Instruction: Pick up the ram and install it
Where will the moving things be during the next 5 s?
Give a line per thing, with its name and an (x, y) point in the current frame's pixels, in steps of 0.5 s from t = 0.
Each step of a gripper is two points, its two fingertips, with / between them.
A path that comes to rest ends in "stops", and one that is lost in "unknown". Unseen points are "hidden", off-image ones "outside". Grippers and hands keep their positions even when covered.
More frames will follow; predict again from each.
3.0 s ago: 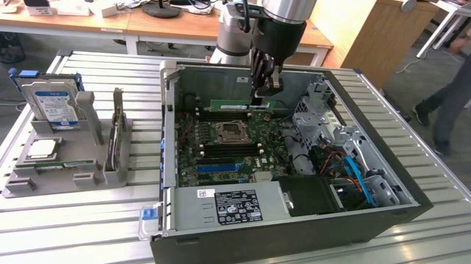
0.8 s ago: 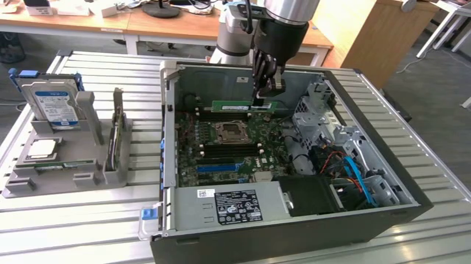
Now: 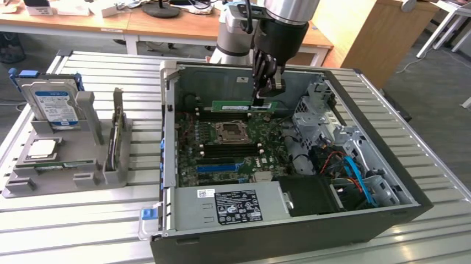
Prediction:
green RAM stick: (244, 106) (244, 108) (243, 110) (242, 112) (241, 116) (241, 118) (240, 122) (239, 125) (239, 128) stops
black robot gripper: (258, 106)/(258, 103) (257, 108)/(257, 104) (256, 110)/(256, 106) (256, 112)/(256, 109) (254, 116)/(254, 112) (254, 118)/(254, 115) (252, 122)/(252, 118) (252, 125)/(252, 121) (251, 128)/(251, 124) stops

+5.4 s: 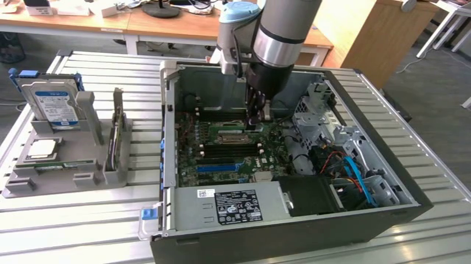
green RAM stick: (238, 131) (239, 132) (239, 133) (239, 134) (238, 136) (237, 138) (237, 139) (237, 140) (236, 141) stops
black robot gripper: (250, 131)/(250, 127) (251, 132)/(251, 128) (251, 133)/(251, 129) (250, 134)/(250, 130) (249, 136)/(249, 132) (248, 138)/(248, 134) (248, 139)/(248, 135) (248, 140)/(248, 136) stops

